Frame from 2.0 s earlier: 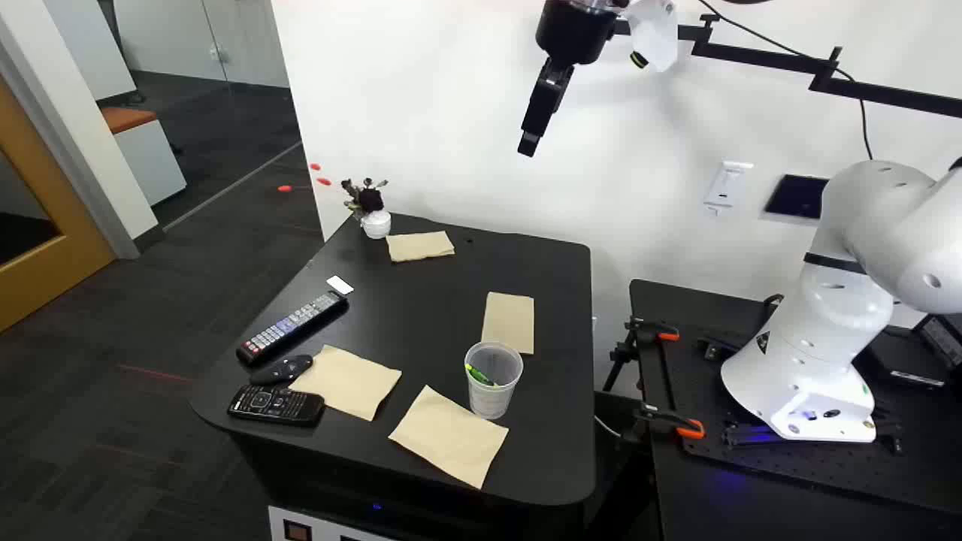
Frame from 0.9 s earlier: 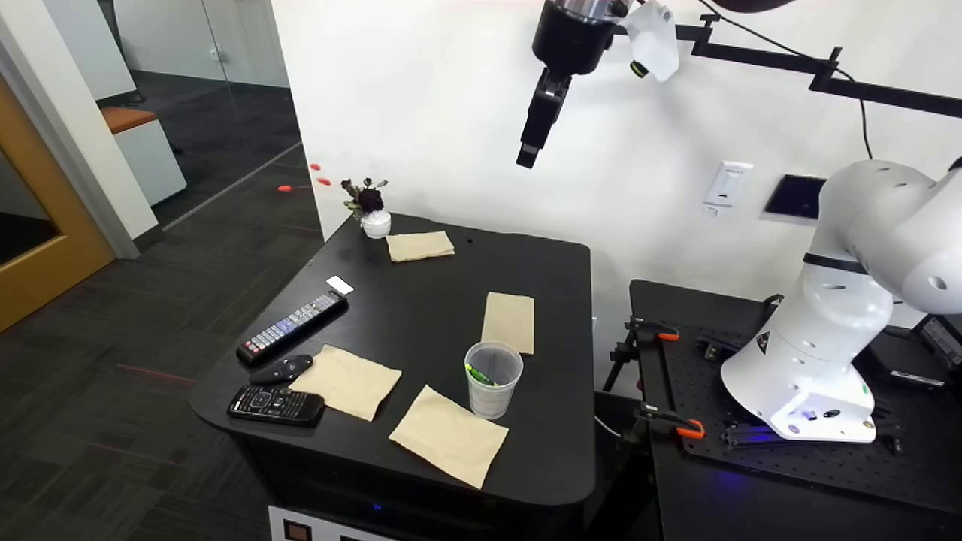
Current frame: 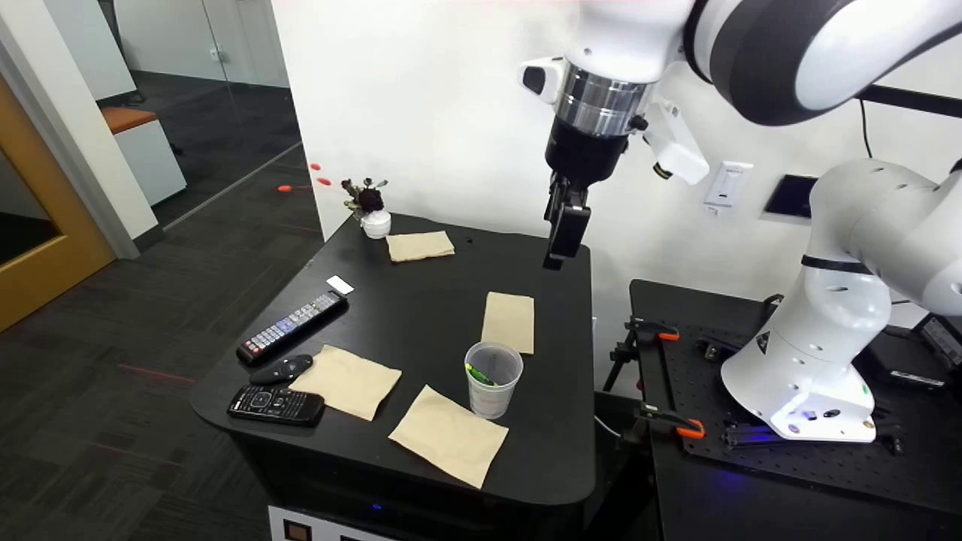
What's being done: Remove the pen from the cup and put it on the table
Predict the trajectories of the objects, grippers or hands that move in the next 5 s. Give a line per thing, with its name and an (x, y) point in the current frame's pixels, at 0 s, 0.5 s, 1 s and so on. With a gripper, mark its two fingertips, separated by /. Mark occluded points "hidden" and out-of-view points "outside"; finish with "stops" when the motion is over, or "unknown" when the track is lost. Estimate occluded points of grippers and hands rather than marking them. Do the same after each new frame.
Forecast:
gripper: (549, 220)/(550, 264) (531, 262)/(531, 306) (524, 298)/(523, 342) (523, 323)/(524, 368) (522, 322)/(524, 367) (513, 327)/(526, 370) (505, 331)/(518, 372) (495, 340)/(505, 370) (485, 346)/(491, 371) (482, 353)/(487, 376) (474, 357)/(478, 378)

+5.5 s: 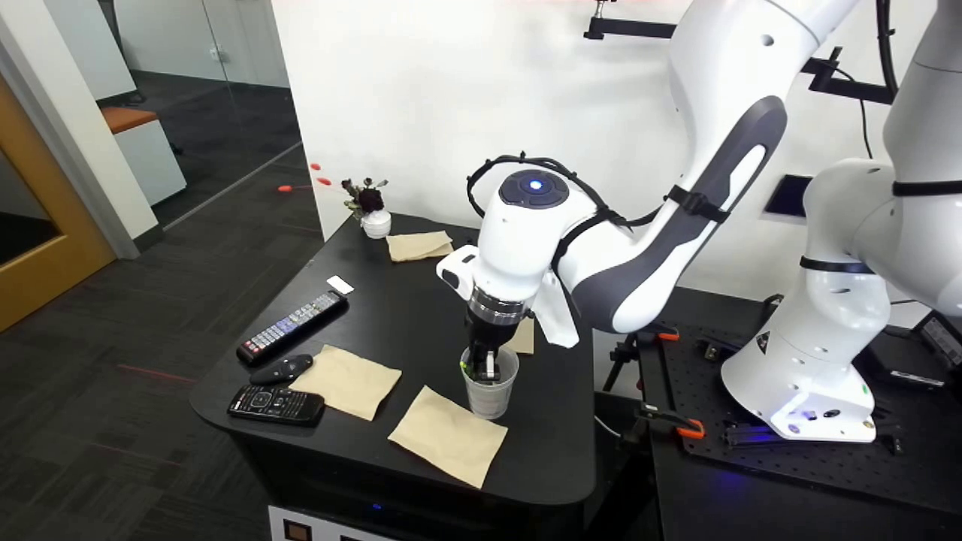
green and black pen: (479, 380) (472, 361) (465, 341) (459, 321) (469, 286) (479, 252) (486, 233) (486, 241) (494, 250) (504, 262) (504, 264)
gripper: (472, 363)/(474, 379) (472, 371)/(472, 377) (460, 348)/(460, 355) (450, 311)/(450, 318) (451, 259)/(450, 265) (470, 226)/(469, 232) (477, 223)/(477, 228) (478, 235)/(477, 239) (487, 245)/(487, 249) (496, 259)/(496, 263) (498, 253)/(499, 271)

